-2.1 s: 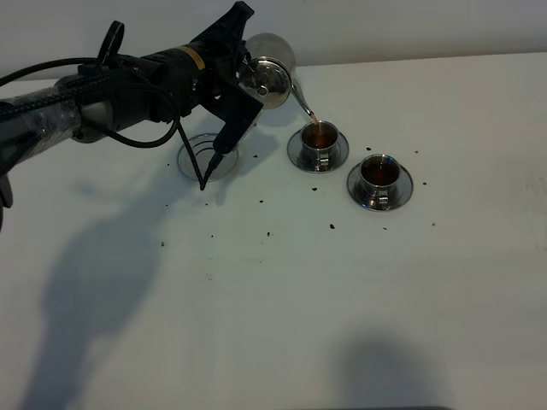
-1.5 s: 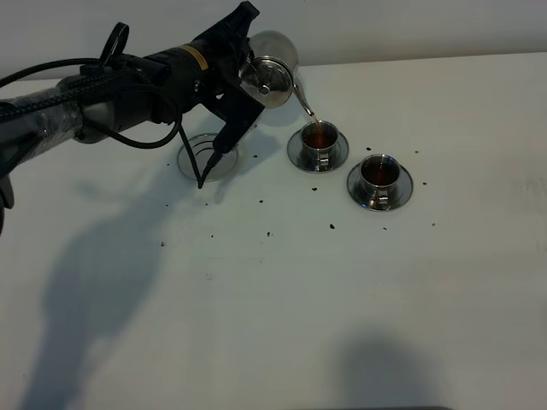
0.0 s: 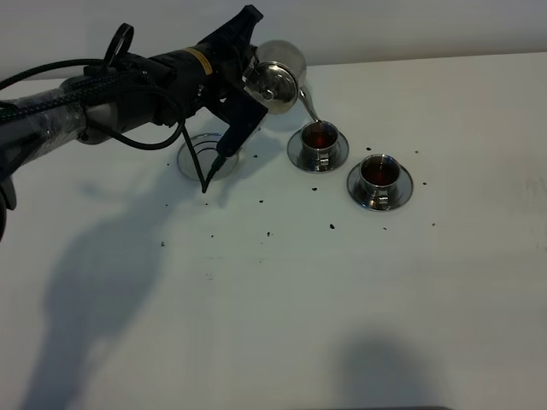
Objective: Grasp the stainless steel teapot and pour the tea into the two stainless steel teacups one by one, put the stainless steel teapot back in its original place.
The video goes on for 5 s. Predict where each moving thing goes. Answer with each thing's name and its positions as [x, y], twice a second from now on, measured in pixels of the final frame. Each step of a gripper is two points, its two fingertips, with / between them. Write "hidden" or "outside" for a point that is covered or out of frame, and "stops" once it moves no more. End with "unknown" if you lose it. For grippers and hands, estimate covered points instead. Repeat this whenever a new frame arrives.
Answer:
stainless steel teapot: [277, 79] [273, 76] [267, 66] [248, 60] [222, 72] [210, 77] [208, 92] [215, 116] [226, 134] [222, 141] [191, 129]
black robot gripper: [254, 60]/[247, 69] [245, 65]/[241, 75] [235, 61]/[234, 72] [215, 60]/[219, 69] [193, 74]/[201, 81] [182, 85]/[192, 91] [180, 106]/[190, 110] [186, 134]/[196, 138] [197, 153]/[207, 158] [194, 162]/[204, 167] [169, 152]/[179, 156]

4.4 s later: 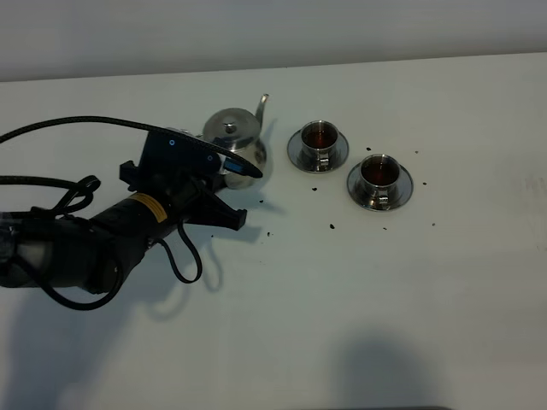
stainless steel teapot: [234, 146] [191, 128] [196, 133] [199, 135] [202, 138] stops
black robot gripper: [204, 167]/[215, 172] [167, 152]/[178, 155] [177, 156]/[187, 159] [180, 157]/[190, 160] [183, 160]/[193, 162] [184, 161]/[195, 163] [181, 161]/[198, 164] [162, 198]/[183, 202] [53, 236]/[91, 243] outside outside

